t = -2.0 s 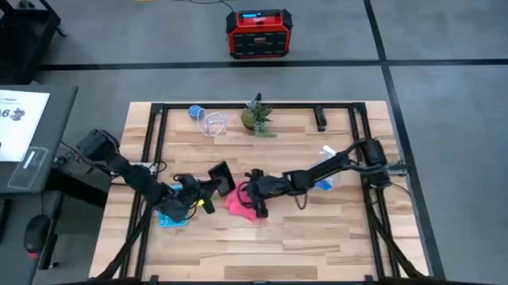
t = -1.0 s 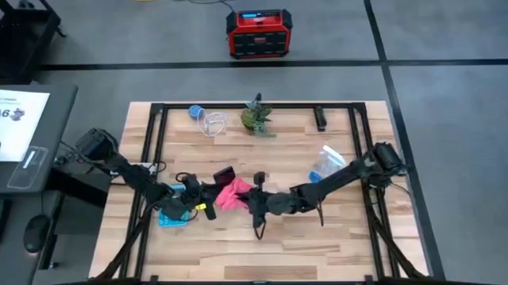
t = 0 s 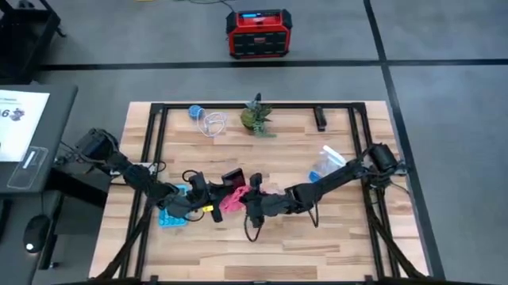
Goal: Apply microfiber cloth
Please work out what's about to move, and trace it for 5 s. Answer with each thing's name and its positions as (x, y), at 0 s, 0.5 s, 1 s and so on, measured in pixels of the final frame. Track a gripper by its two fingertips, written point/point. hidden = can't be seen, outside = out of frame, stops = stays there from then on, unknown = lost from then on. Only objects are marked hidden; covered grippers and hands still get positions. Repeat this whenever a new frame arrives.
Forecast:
pink microfiber cloth: (237, 199) (245, 185) (238, 186) (235, 186) (241, 190) (244, 196) (244, 196) (251, 192) (257, 188) (252, 192) (243, 197)
right gripper: (239, 198)/(239, 201) (244, 183)/(244, 186) (238, 184)/(238, 188) (237, 185)/(237, 188) (243, 187)/(243, 190) (248, 192)/(248, 195) (248, 193)/(248, 196) (251, 191)/(251, 194) (255, 188)/(255, 191) (250, 189)/(250, 192) (244, 191)/(244, 195)

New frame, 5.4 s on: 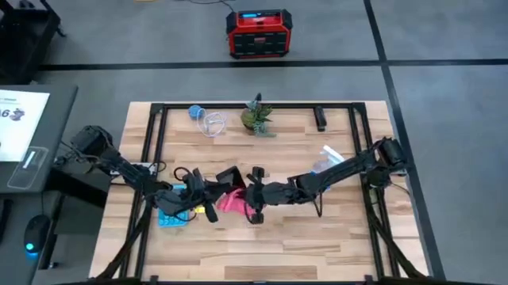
black smartphone: (232, 181) (230, 188) (231, 200) (236, 216) (239, 221) (240, 221) (244, 220) (252, 211) (260, 196) (264, 191) (264, 193)
pink microfiber cloth: (236, 202) (254, 210) (264, 212) stops
left gripper: (229, 184)/(231, 187) (228, 190)/(229, 193) (229, 201)/(230, 204) (234, 216)/(233, 219) (237, 220)/(236, 223) (239, 215)/(237, 222) (239, 205)/(236, 217) (246, 196)/(244, 210) (257, 189)/(260, 205) (261, 186)/(268, 201) (263, 187)/(269, 199)
right gripper: (238, 193)/(238, 196) (252, 203)/(253, 207) (256, 200)/(264, 215) (250, 198)/(260, 212) (242, 206)/(247, 215) (241, 212)/(243, 218) (245, 212)/(247, 215) (252, 205)/(254, 208) (260, 194)/(262, 197) (263, 190)/(265, 193) (264, 192)/(266, 195)

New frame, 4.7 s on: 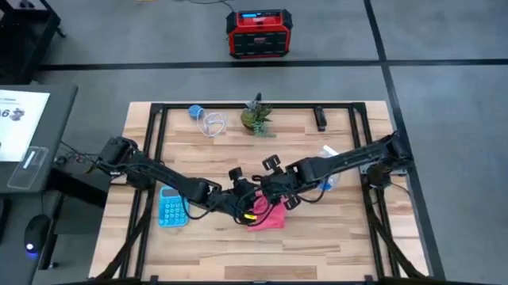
black smartphone: (264, 191) (264, 194) (264, 194) (258, 195) (251, 192) (247, 186) stops
left gripper: (261, 185)/(268, 200) (264, 188)/(269, 199) (263, 192)/(266, 198) (257, 194)/(260, 198) (252, 192)/(254, 195) (248, 188)/(250, 190) stops
right gripper: (263, 190)/(265, 193) (264, 193)/(267, 196) (263, 191)/(267, 199) (266, 177)/(277, 200) (295, 160)/(303, 185) (338, 146)/(336, 162) (345, 156)/(341, 168) (344, 165)/(338, 173) (342, 162)/(334, 169) (341, 158)/(330, 167) (339, 155)/(326, 165)

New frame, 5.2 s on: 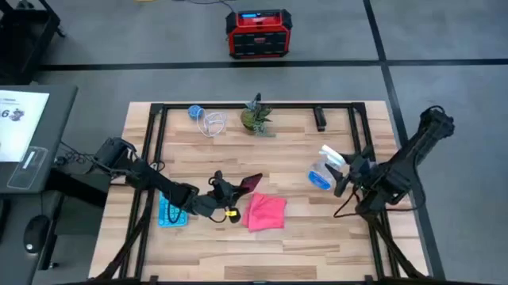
black smartphone: (247, 186) (247, 186) (247, 185) (247, 185) (247, 185) (247, 185) (248, 184) (253, 183) (257, 185) stops
clear spray bottle: (325, 169) (314, 193) (303, 218) (295, 234) (293, 236) (292, 236) (291, 237) (291, 237) (285, 235) (281, 234) (280, 234)
left gripper: (248, 188)/(250, 190) (248, 187)/(250, 190) (248, 187)/(250, 189) (248, 187)/(250, 189) (248, 187)/(250, 189) (248, 186)/(250, 189) (248, 185)/(251, 188) (254, 185)/(256, 188) (257, 186)/(260, 189) stops
right gripper: (338, 154)/(325, 164) (323, 179)/(312, 190) (308, 205)/(300, 217) (300, 225)/(295, 240) (305, 236)/(303, 259) (305, 234)/(306, 258) (301, 221)/(306, 244) (291, 217)/(304, 240) (283, 214)/(296, 239) (281, 216)/(292, 242) (277, 215)/(289, 242)

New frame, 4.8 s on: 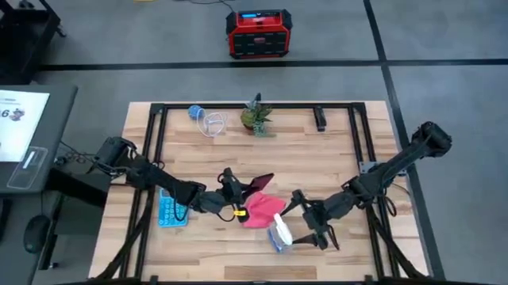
clear spray bottle: (280, 234) (279, 234) (277, 233) (277, 233) (278, 231) (282, 228) (283, 226) (282, 227) (288, 219) (300, 198) (307, 187)
right gripper: (279, 216)/(291, 243) (273, 214)/(286, 241) (268, 212)/(283, 239) (268, 212)/(283, 239) (271, 215)/(283, 235) (277, 213)/(288, 232) (277, 213)/(289, 231) (274, 212)/(288, 232) (281, 204)/(291, 226) (300, 189)/(298, 204) (316, 168)/(309, 189)

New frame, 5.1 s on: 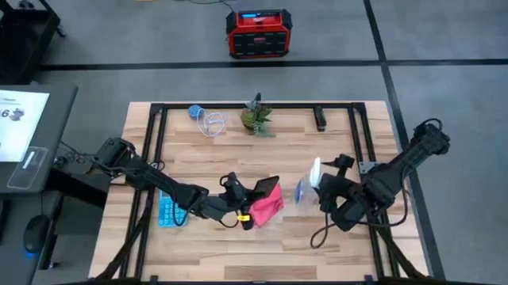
black smartphone: (264, 189) (264, 189) (268, 195) (274, 192) (269, 195) (271, 199) (272, 203) (273, 203) (266, 192) (253, 177) (243, 177)
clear spray bottle: (308, 185) (318, 165) stops
left gripper: (264, 192)/(266, 195) (264, 192)/(266, 195) (268, 195)/(270, 198) (272, 193)/(275, 196) (268, 196)/(270, 199) (270, 200)/(271, 203) (272, 203)/(273, 206) (273, 203)/(274, 207) (266, 194)/(267, 198) (254, 182)/(255, 186) (245, 182)/(247, 185)
right gripper: (319, 163)/(312, 187) (334, 165)/(324, 189) (330, 189)/(322, 214) (316, 199)/(308, 223) (314, 197)/(305, 220) (314, 197)/(305, 220) (314, 197)/(305, 220) (313, 197)/(304, 220) (303, 197)/(297, 221) (281, 197)/(279, 218) (261, 194)/(261, 209)

